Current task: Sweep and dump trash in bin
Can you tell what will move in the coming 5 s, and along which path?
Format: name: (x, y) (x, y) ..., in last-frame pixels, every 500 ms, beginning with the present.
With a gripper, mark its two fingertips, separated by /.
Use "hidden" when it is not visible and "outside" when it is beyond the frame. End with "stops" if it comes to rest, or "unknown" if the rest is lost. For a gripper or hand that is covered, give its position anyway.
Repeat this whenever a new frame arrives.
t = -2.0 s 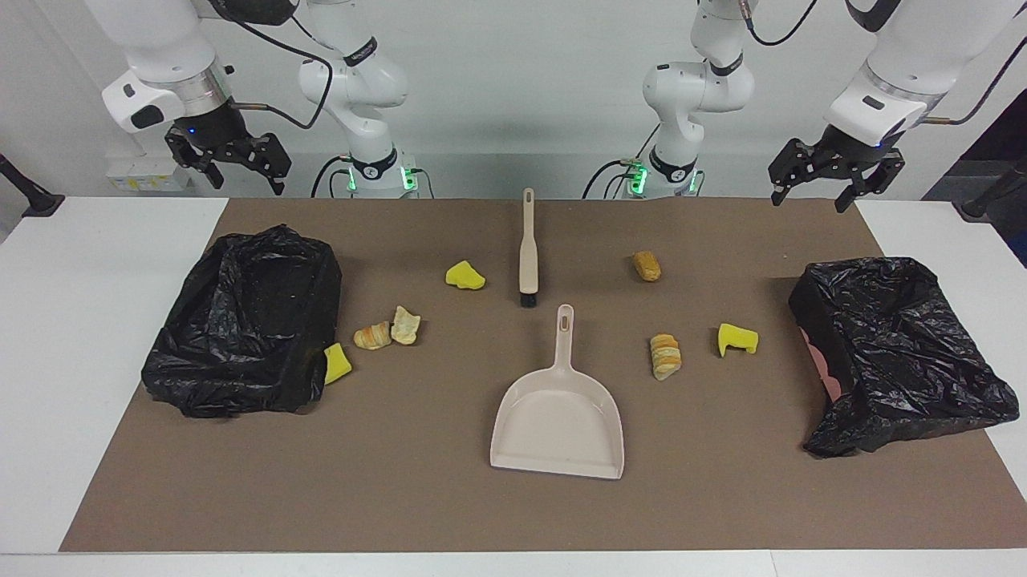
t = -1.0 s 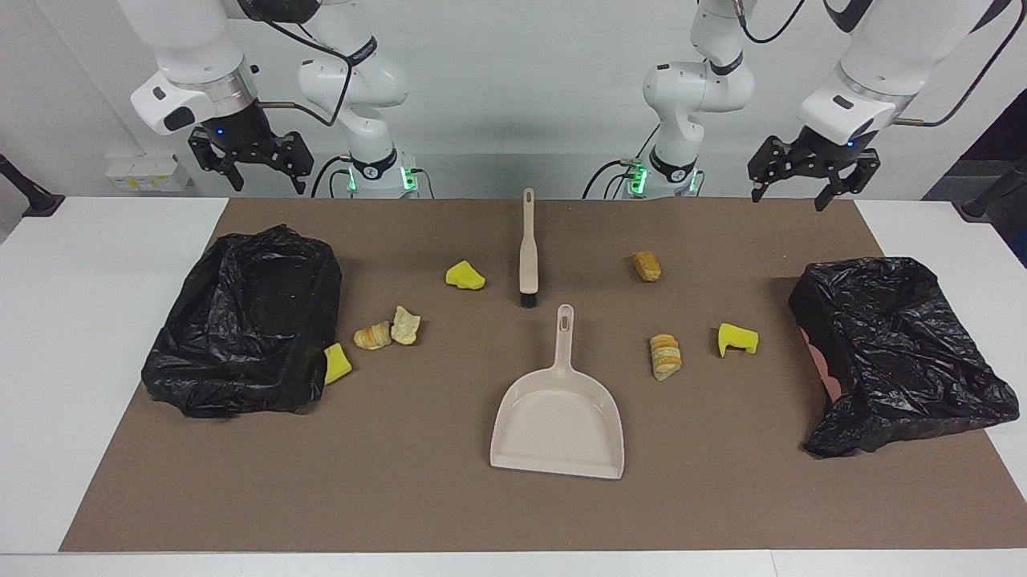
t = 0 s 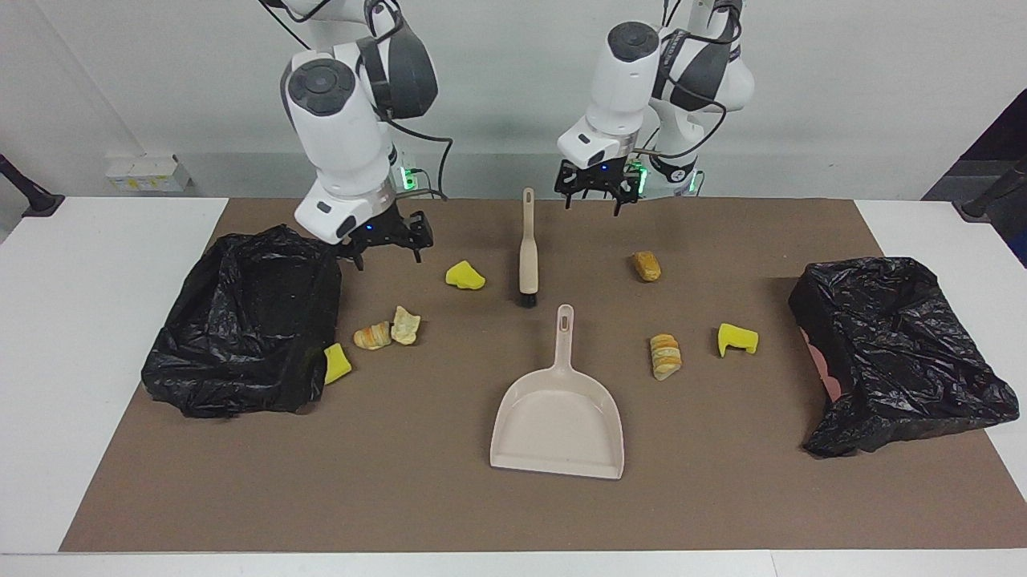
beige dustpan: (558, 412) (558, 412) (558, 412) (558, 412) (558, 412) (557, 411) (557, 409) (579, 388) (570, 346) (551, 319) (554, 322)
beige hand brush: (528, 252) (528, 252) hidden (523, 245) (523, 245) (576, 255) (641, 269) (709, 283) (746, 290) (771, 307) (747, 324)
robot's left gripper: (567, 207)/(611, 214) (514, 215)/(552, 221) (509, 216)/(544, 222) (526, 220)/(536, 222) (532, 215)/(542, 218) (563, 207)/(574, 211) (647, 228)/(659, 230) (687, 238)/(699, 236) (713, 257)/(724, 252) (735, 276)/(745, 271) (720, 283)/(732, 281)
robot's right gripper: (366, 267)/(419, 261) (457, 295)/(506, 292) (510, 306)/(558, 307) (532, 335)/(579, 335) (540, 339)/(574, 339) (546, 338)/(562, 338) (541, 334)/(557, 333) (522, 323)/(535, 315) (503, 309)/(510, 297) (483, 310)/(484, 296) (488, 316)/(488, 303)

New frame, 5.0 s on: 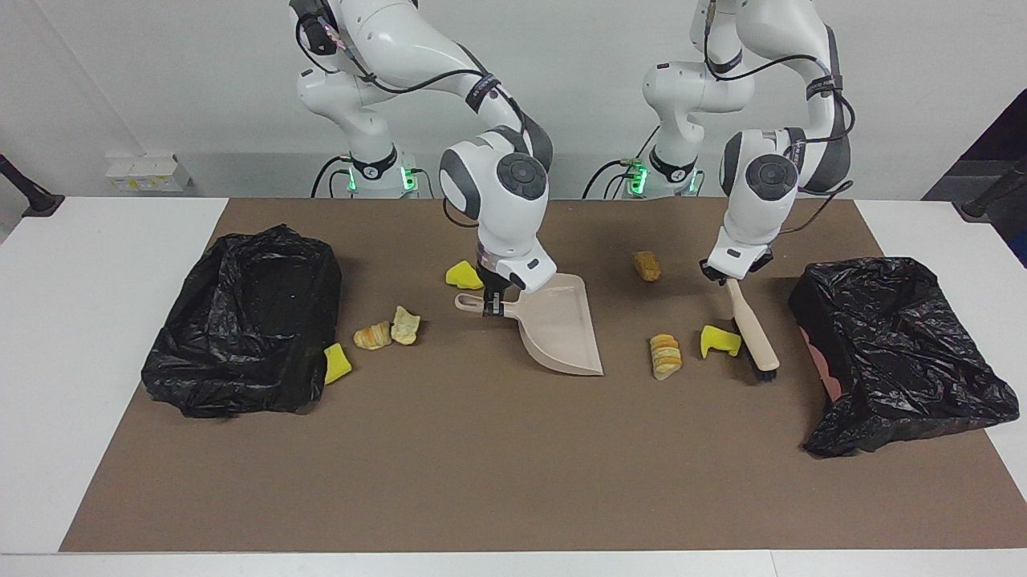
beige dustpan: (554, 322) (560, 324) (560, 324) (560, 324) (560, 324) (558, 319) (558, 307) (565, 297) stops
beige hand brush: (749, 324) (695, 325) (637, 311) (609, 283) (600, 271) (589, 243) (641, 241) (670, 242) (654, 264) (636, 279) (624, 283)
yellow and green sponge piece: (721, 341) (663, 335) (598, 315) (581, 308) (581, 308) (578, 299) (572, 285) (576, 276) (581, 271) (578, 272) (569, 276)
long striped bread piece: (664, 356) (636, 359) (615, 350) (601, 340) (599, 337) (588, 314) (582, 299) (585, 289) (591, 283) (583, 284) (562, 289)
brown bread roll: (647, 266) (647, 266) (647, 266) (647, 266) (647, 266) (647, 266) (647, 266) (644, 268) (629, 276) (608, 289) (586, 300)
robot's left gripper: (722, 283)/(733, 280) (681, 282)/(693, 283) (635, 269)/(646, 272) (605, 240)/(616, 243) (590, 227)/(601, 228) (580, 200)/(591, 201) (617, 199)/(628, 196) (632, 212)/(640, 205) (614, 239)/(622, 233) (589, 258)/(598, 254) (586, 248)/(597, 246)
robot's right gripper: (488, 316)/(487, 303) (496, 321)/(496, 308) (497, 320)/(497, 307) (496, 320)/(496, 307) (496, 319)/(496, 307) (495, 316)/(495, 303) (493, 309)/(492, 296) (500, 299)/(499, 287) (509, 293)/(507, 281) stops

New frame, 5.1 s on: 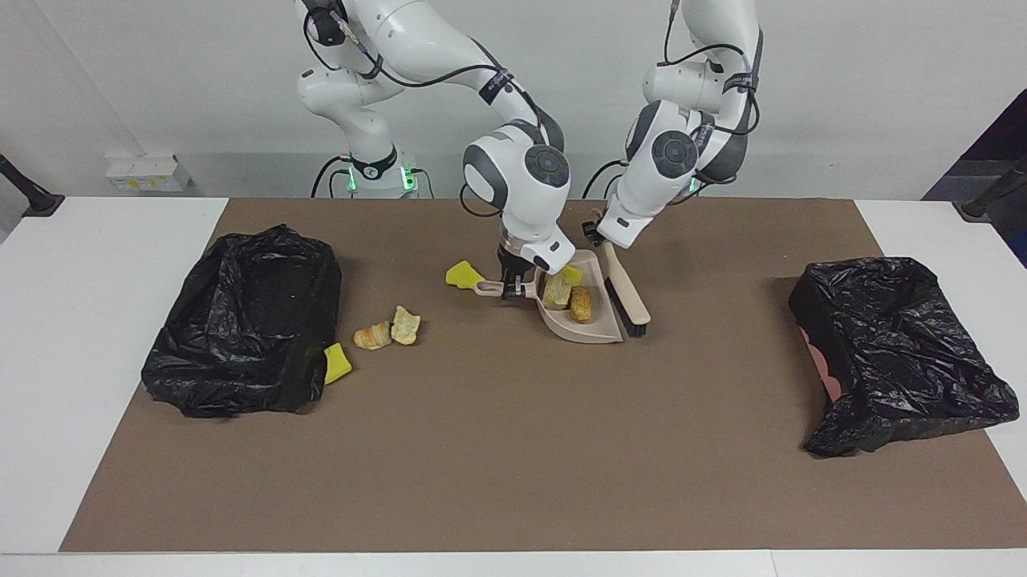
beige dustpan: (571, 297) (535, 301) (441, 307) (316, 313) (221, 302) (190, 279) (171, 262) (196, 265) (245, 279) (303, 304) (394, 333)
beige hand brush: (621, 284) (614, 270) (573, 239) (557, 223) stops
yellow and green sponge piece: (566, 277) (534, 278) (449, 279) (334, 284) (244, 273) (247, 269) (273, 277) hidden hidden (282, 285) (282, 285)
long striped bread piece: (557, 290) (521, 292) (430, 295) (305, 299) (210, 283) (214, 283) (242, 299) hidden hidden (252, 305) (252, 305)
brown bread roll: (581, 303) (546, 309) (455, 317) (326, 324) (226, 313) (226, 319) (246, 344) (254, 353) stops
robot's left gripper: (595, 245)/(606, 243) (591, 231)/(603, 230) (562, 199)/(573, 199) (542, 194)/(553, 193) (545, 195)/(557, 194) (537, 205)/(574, 207) (623, 253)/(669, 257) (705, 238)/(760, 244) (768, 202)/(827, 210) (782, 202)/(843, 211) (788, 203)/(849, 210)
robot's right gripper: (507, 298)/(505, 286) (467, 303)/(467, 289) (367, 304)/(369, 290) (223, 298)/(231, 283) (121, 263)/(134, 250) (99, 225)/(114, 213) (85, 199)/(100, 188) (63, 185)/(80, 174) (165, 212)/(181, 202) (268, 224)/(285, 220) (386, 260)/(402, 259)

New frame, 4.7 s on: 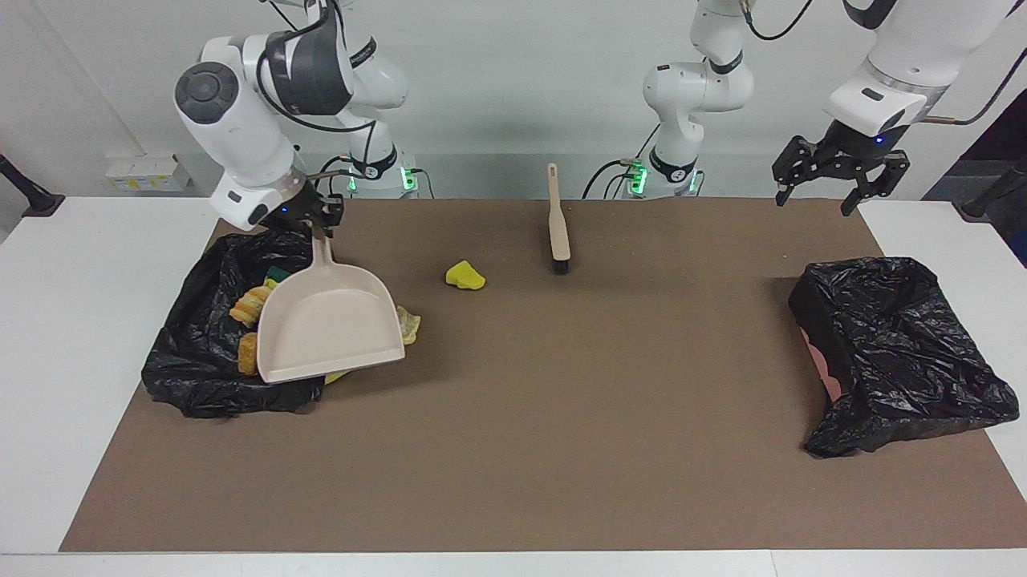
beige dustpan: (327, 316) (435, 343) (524, 366) (561, 377) (560, 378) (560, 378) (560, 378) (560, 378) (560, 378) (562, 379) (573, 380)
beige hand brush: (557, 223) (557, 223) (557, 223) hidden hidden (557, 223) (557, 223) (557, 223) (555, 223) (546, 223) (501, 229)
robot's left gripper: (783, 202)/(844, 210) (789, 203)/(850, 210) (791, 203)/(852, 209) (792, 203)/(853, 209) (788, 200)/(849, 207) (764, 214)/(825, 222) (638, 282)/(690, 292) (566, 305)/(612, 314) (545, 308)/(587, 314) (554, 310)/(577, 313) (581, 314)/(596, 317)
robot's right gripper: (315, 238)/(331, 235) (430, 267)/(446, 266) (528, 291)/(543, 292) (552, 309)/(576, 309) (562, 271)/(607, 272) (556, 216)/(598, 219) (543, 191)/(581, 194) (539, 194)/(573, 198) (551, 198)/(562, 198) (549, 195)/(558, 197) (509, 191)/(519, 194)

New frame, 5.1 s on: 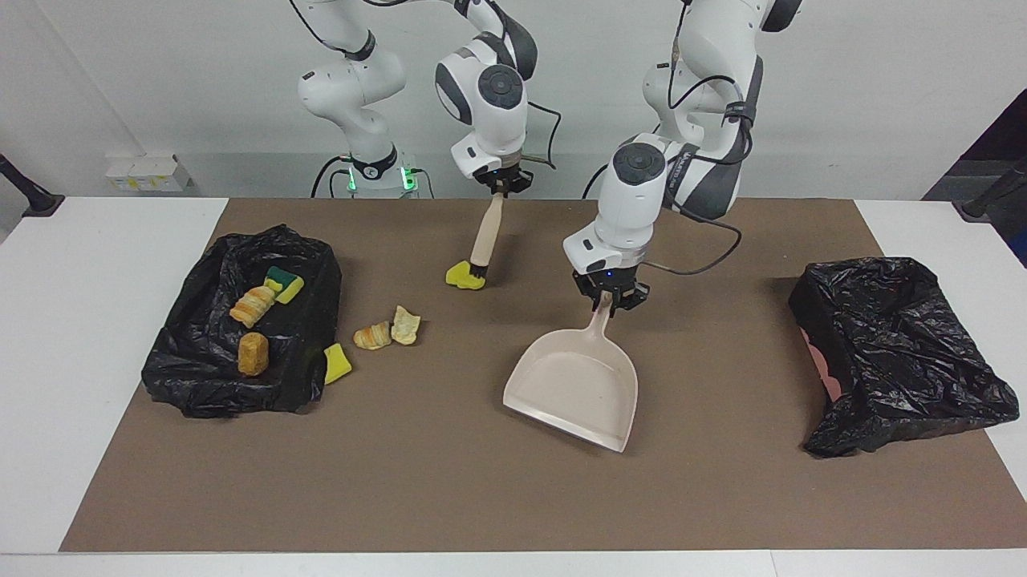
beige dustpan: (576, 380) (574, 342) (574, 316) (576, 305) (578, 301) (576, 296) (572, 290) stops
beige hand brush: (488, 231) (408, 266) (351, 303) (366, 318) (422, 307) (430, 305) (426, 310) (478, 298) (523, 277) (495, 263) (454, 244)
small croissant piece: (372, 337) (372, 337) (372, 337) (391, 331) (438, 320) (463, 314) (463, 314) (498, 298) (544, 278) stops
pale bread chunk: (406, 325) (406, 325) (406, 325) (420, 322) (462, 310) (488, 303) (488, 303) (513, 285) (545, 260) stops
yellow sponge wedge: (335, 364) (335, 364) (335, 364) (357, 357) (417, 348) (455, 343) (457, 341) (501, 324) (561, 302) stops
robot's left gripper: (597, 310)/(611, 315) (628, 285)/(637, 296) (635, 274)/(641, 285) (638, 272)/(643, 283) (639, 271)/(644, 282) (639, 266)/(644, 277) (631, 263)/(635, 274) stops
robot's right gripper: (495, 192)/(505, 195) (417, 222)/(428, 224) (328, 262)/(341, 264) (344, 284)/(356, 284) (422, 268)/(434, 266) (417, 257)/(430, 255) (404, 276)/(416, 275) (459, 267)/(469, 264) (525, 241)/(535, 237) (479, 222)/(490, 220) (453, 203)/(464, 205)

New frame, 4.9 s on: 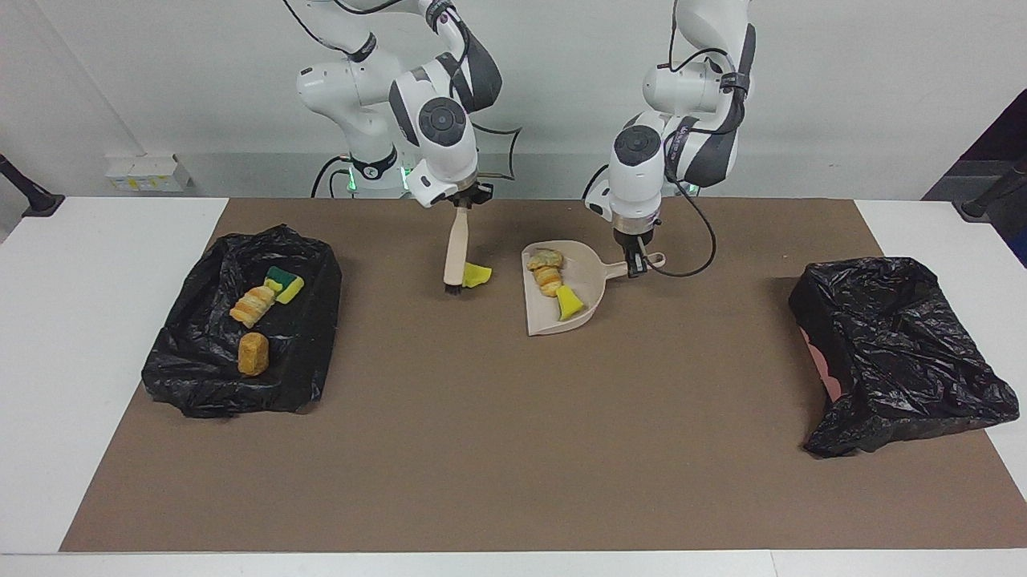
beige dustpan: (568, 284) (568, 284) (568, 284) (574, 285) (594, 289) (645, 296) (737, 295) (857, 299) (942, 297) (964, 301) (979, 297)
beige hand brush: (457, 244) (441, 247) (506, 263) (531, 268) (521, 263) (542, 239) (554, 235) stops
irregular yellow sponge piece: (470, 276) (470, 276) (531, 290) (561, 296) (581, 299) (630, 308) (728, 310) (854, 315) (936, 313) (948, 321) (915, 337)
small croissant piece: (547, 279) (547, 279) (562, 280) (579, 280) (602, 285) (652, 293) (742, 290) (857, 290) (945, 286) (959, 292) (923, 301)
pale bread chunk: (544, 258) (544, 258) (549, 259) (564, 262) (587, 265) (635, 272) (720, 270) (830, 274) (909, 273) (915, 279) (884, 287)
yellow sponge wedge: (568, 303) (568, 303) (575, 303) (585, 303) (605, 307) (656, 317) (758, 316) (890, 317) (978, 313) (991, 318) (953, 322)
robot's left gripper: (629, 266)/(632, 277) (629, 266)/(632, 277) (629, 266)/(632, 277) (635, 268)/(637, 279) (656, 276)/(657, 288) (711, 286)/(714, 298) (810, 271)/(817, 283) (938, 260)/(952, 272) outside outside outside
robot's right gripper: (457, 204)/(468, 205) (450, 212)/(460, 215) (504, 235)/(514, 236) (537, 230)/(547, 229) (499, 234)/(510, 233) (534, 207)/(545, 206) (545, 208)/(555, 208) (538, 202)/(568, 200) (503, 182)/(548, 179) (419, 199)/(470, 191) (314, 206)/(371, 202)

